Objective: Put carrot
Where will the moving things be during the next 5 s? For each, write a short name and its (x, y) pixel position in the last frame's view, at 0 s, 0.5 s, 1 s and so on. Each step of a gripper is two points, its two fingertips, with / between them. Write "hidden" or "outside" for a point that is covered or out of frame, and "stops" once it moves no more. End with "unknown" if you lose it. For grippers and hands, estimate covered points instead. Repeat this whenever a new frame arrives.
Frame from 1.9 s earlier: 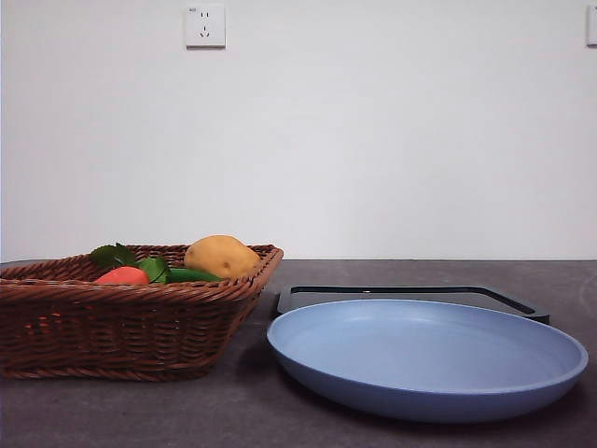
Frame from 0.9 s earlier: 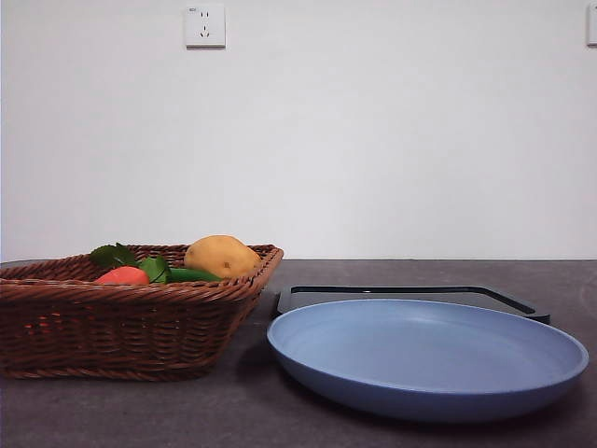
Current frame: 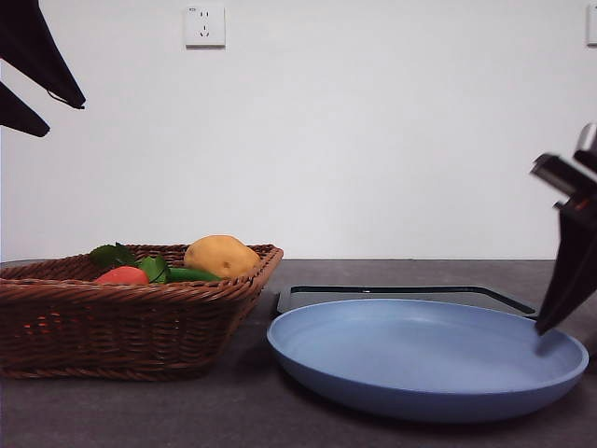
blue plate: (427, 359) (432, 357) (453, 277) (455, 266) (455, 266) (455, 265) (453, 266) (452, 264) (425, 257) (403, 279) (393, 288)
orange carrot with green leaves: (114, 285) (114, 285) (114, 285) (128, 290) (144, 286) (308, 89) (380, 183) (434, 242) (426, 242) (406, 267) (397, 279)
left gripper: (83, 105)/(47, 133) (97, 106)/(52, 142) (134, 235)/(82, 236) (143, 303)/(107, 303) (149, 301)/(129, 296) (329, 71)/(293, 84) (408, 179)/(374, 181) (447, 182)/(410, 187) (411, 36)/(368, 63) outside outside
right gripper: (538, 333)/(586, 353) (545, 356)/(563, 370) (572, 277)/(586, 292) (574, 266)/(588, 281) (574, 266)/(588, 281) (573, 266)/(587, 281) (572, 266)/(586, 281) (563, 260)/(576, 273) (516, 243)/(532, 251) (479, 267)/(505, 278) (493, 185)/(512, 191)

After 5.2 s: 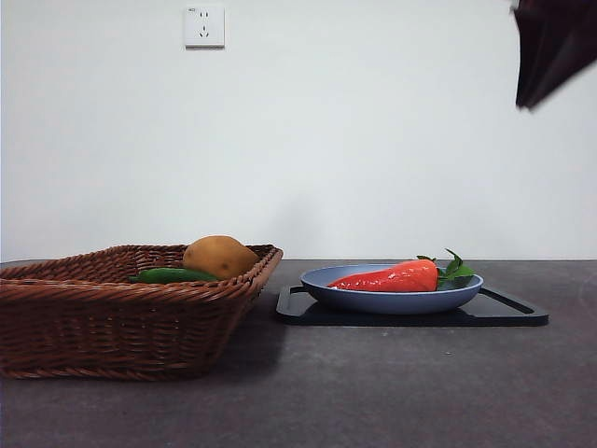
right gripper: (520, 106)/(529, 108) (511, 15)/(516, 19) (568, 87)/(571, 94) (573, 84)/(576, 91) (573, 84)/(576, 91) (573, 84)/(576, 91) (573, 84)/(576, 91) (573, 84)/(576, 91) (573, 84)/(576, 91) (573, 84)/(576, 91) outside

